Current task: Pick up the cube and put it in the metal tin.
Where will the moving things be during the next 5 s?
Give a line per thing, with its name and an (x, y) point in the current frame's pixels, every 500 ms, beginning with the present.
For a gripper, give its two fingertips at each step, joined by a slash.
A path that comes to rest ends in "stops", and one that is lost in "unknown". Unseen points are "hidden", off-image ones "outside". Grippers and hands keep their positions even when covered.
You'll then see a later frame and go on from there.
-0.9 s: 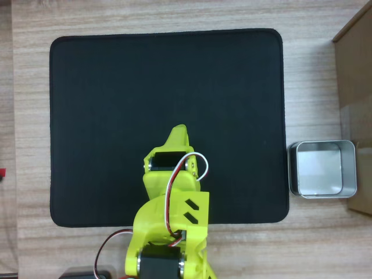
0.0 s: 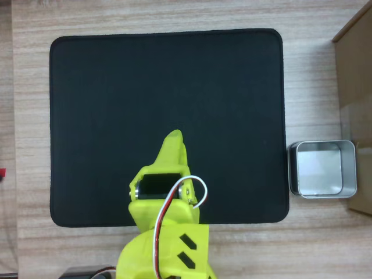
orange cube: hidden hidden hidden hidden hidden hidden hidden (210, 158) (269, 152) (316, 153) (340, 154)
gripper: (180, 138)/(179, 134) (180, 153)/(174, 146) (167, 177)/(155, 169) (175, 192)/(151, 187) (187, 204)/(161, 196) (190, 208)/(176, 203) (189, 190)/(180, 185) (196, 159)/(189, 151) (264, 153)/(258, 143) (349, 172)/(347, 161) (336, 163)/(333, 141)

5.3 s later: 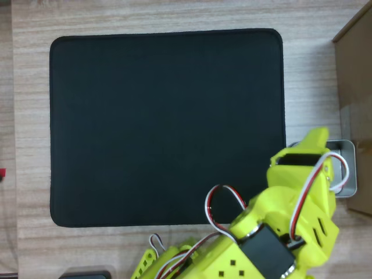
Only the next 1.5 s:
gripper: (331, 159)/(329, 137) (284, 103)/(281, 88) (185, 97)/(182, 88) (177, 111)/(176, 111)

